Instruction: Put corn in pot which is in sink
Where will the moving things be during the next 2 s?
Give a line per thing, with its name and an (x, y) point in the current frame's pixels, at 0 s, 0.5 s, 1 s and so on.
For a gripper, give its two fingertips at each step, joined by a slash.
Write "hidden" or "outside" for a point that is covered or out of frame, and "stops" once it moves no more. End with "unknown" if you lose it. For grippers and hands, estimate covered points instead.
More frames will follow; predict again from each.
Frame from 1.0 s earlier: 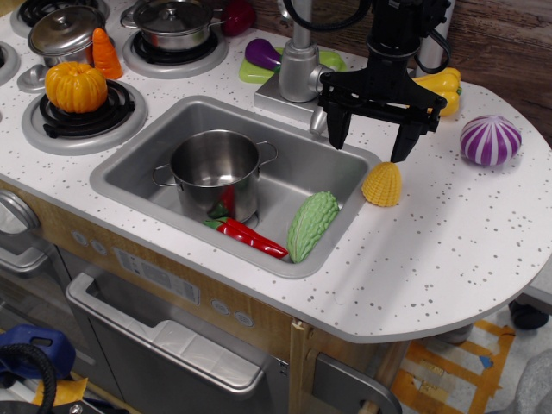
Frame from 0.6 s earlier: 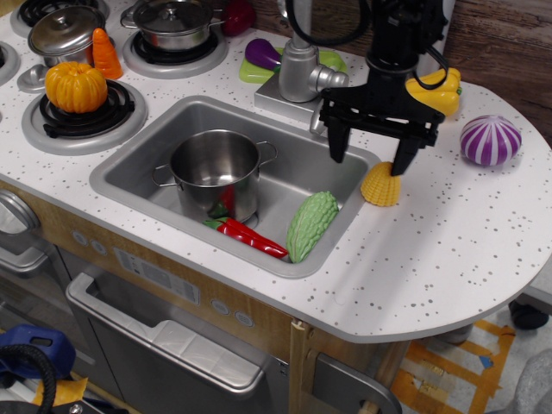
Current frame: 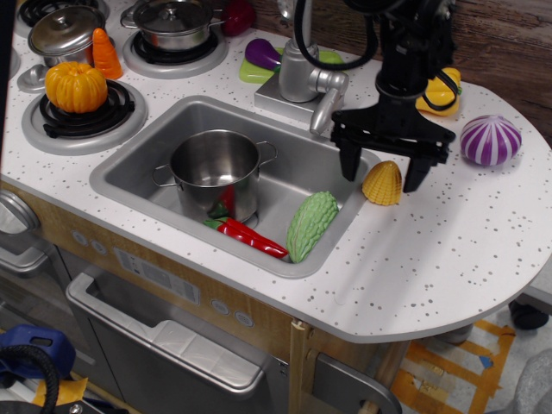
yellow toy corn: (382, 184) (380, 180) (353, 164) (316, 150) (238, 138)
black robot gripper: (349, 179)/(409, 191) (357, 188)/(401, 197) (329, 169)/(370, 184) (291, 150)/(330, 171) (216, 136)/(251, 160)

